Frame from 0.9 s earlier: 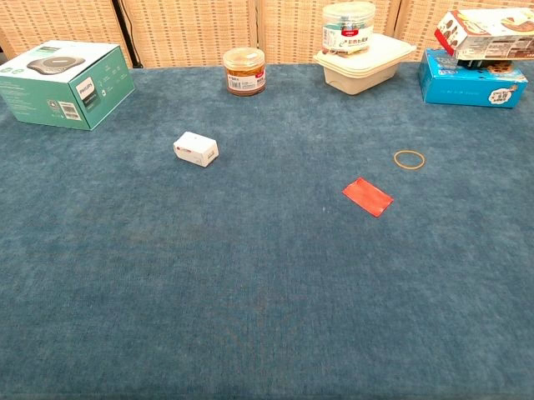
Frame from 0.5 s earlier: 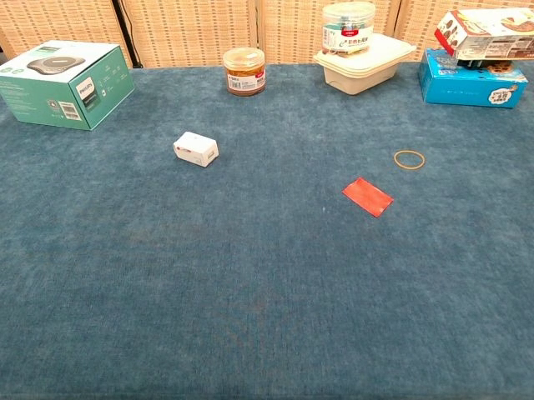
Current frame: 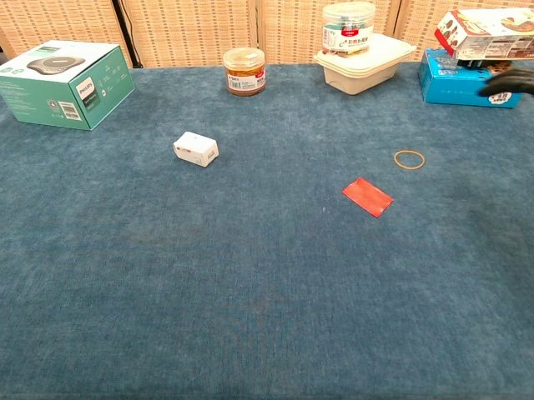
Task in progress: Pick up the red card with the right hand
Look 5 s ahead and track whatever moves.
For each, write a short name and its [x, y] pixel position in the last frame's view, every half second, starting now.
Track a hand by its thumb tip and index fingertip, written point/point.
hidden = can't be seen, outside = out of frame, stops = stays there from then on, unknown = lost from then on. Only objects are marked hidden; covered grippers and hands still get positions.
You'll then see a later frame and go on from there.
right robot hand: [532, 179]/[480, 93] [436, 204]/[370, 114] [396, 216]/[330, 131] [375, 222]/[310, 142] [370, 219]/[310, 145] [364, 218]/[308, 151] [361, 217]/[308, 156] [367, 209]/[315, 152] [378, 212]/[325, 155] [384, 222]/[329, 164] [377, 212]/[326, 156]

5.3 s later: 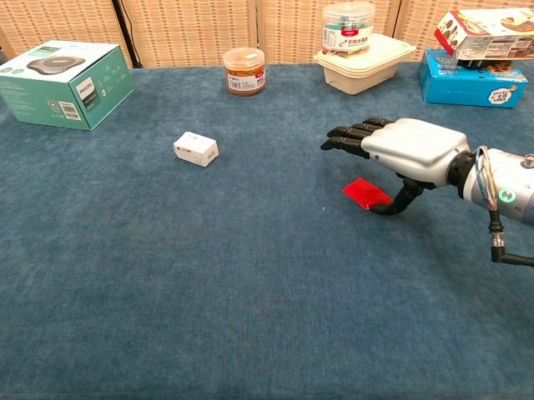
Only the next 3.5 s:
red card: [367, 194] [364, 192] [364, 189] [365, 188] [359, 160] [355, 108] [416, 67] hidden
right robot hand: [372, 208]/[323, 148] [371, 198]/[329, 148] [368, 188]/[351, 178] [368, 183]/[360, 183] [362, 153]/[356, 152] [360, 98]/[354, 96] [425, 52]/[416, 42] outside

